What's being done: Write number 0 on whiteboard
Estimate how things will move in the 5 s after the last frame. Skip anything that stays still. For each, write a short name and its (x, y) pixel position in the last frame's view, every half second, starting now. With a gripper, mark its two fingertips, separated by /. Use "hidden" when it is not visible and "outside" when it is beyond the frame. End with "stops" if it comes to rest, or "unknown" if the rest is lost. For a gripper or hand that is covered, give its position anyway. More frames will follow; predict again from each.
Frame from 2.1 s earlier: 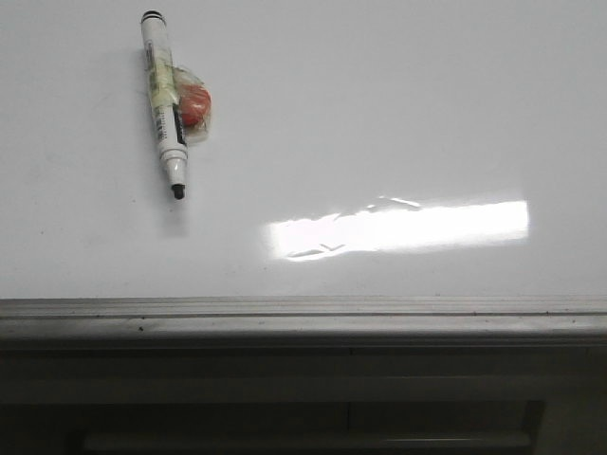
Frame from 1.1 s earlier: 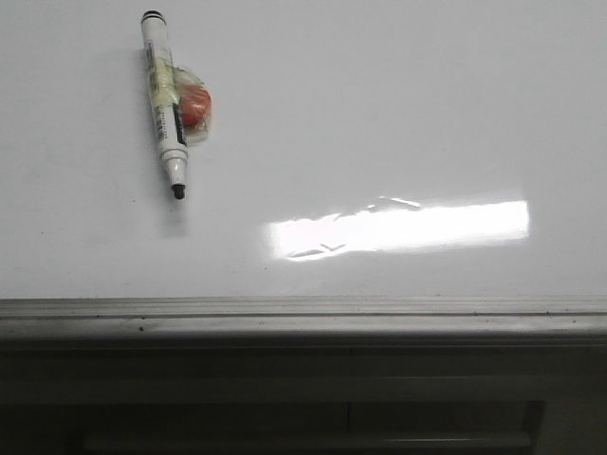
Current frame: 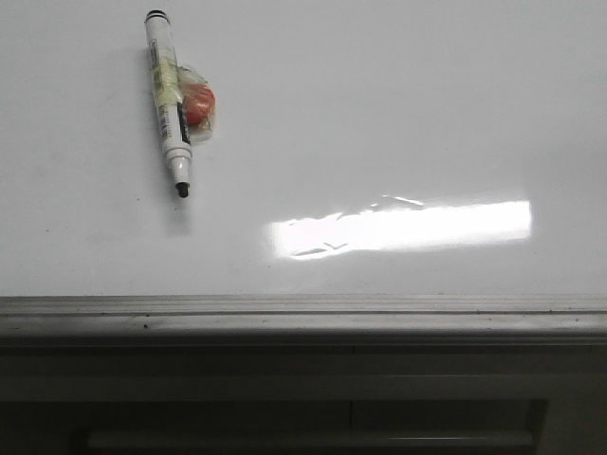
white marker with taped red magnet: (175, 103) (187, 105) (200, 107) (194, 101) (186, 37) (273, 17) (384, 9) (495, 2) (484, 9) (419, 42) (410, 94)
left gripper: outside outside (217, 150)/(180, 156) (189, 164)/(156, 161) (166, 114)/(135, 104) outside outside outside outside outside outside
right gripper: outside outside outside outside outside outside outside outside outside (398, 25)/(417, 32) (404, 72)/(423, 81)

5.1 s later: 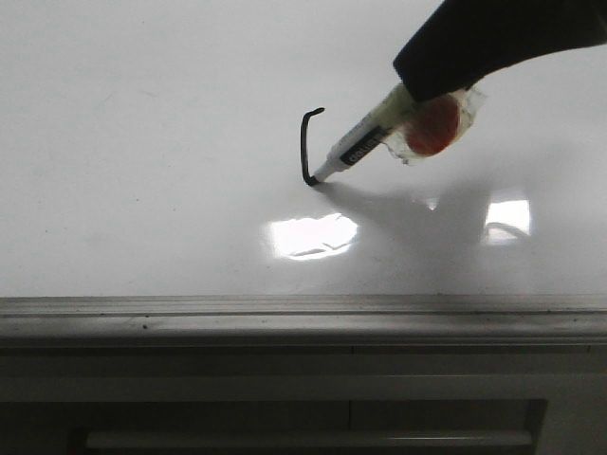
white marker with taped red magnet: (411, 105) (491, 78) (473, 30) (417, 21) (385, 26) (403, 0) hidden hidden hidden (14, 0) (106, 49)
right gripper: (405, 83)/(424, 93) (488, 55)/(505, 63) outside outside (373, 15)/(393, 19) outside outside outside outside outside outside

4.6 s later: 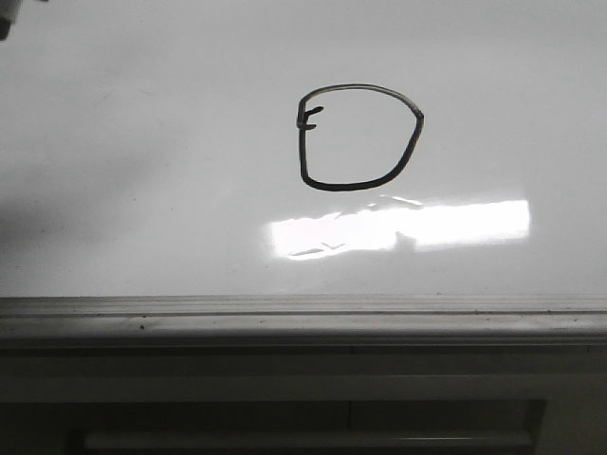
white marker with taped red magnet: (14, 0) (129, 61) (155, 63) (163, 79) (167, 85) stops
left gripper: outside (152, 131)/(110, 131) (176, 127)/(138, 131) (203, 115)/(140, 127) outside outside outside outside outside outside outside

